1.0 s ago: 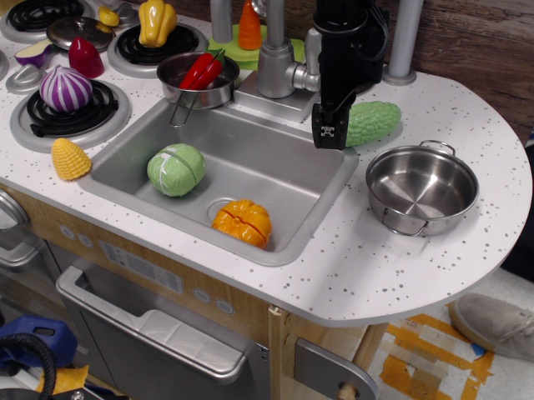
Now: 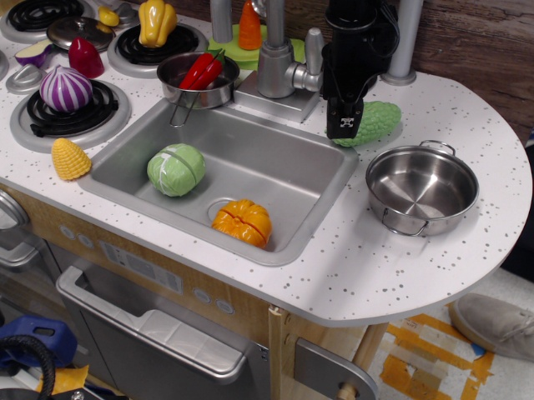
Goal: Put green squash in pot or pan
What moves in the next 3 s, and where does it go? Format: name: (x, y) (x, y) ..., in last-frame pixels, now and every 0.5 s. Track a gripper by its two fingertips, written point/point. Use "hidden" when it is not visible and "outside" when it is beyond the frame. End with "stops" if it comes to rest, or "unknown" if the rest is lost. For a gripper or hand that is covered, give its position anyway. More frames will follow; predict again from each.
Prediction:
bumpy green squash: (365, 123) (365, 123) (365, 123) (366, 120) (368, 118) (373, 120) (385, 116)
black robot gripper: (343, 138)/(337, 101) (351, 135)/(344, 99) (358, 132)/(350, 98) (365, 138)/(351, 106) (364, 137)/(353, 110) (370, 137)/(359, 111) (385, 130)/(373, 105)

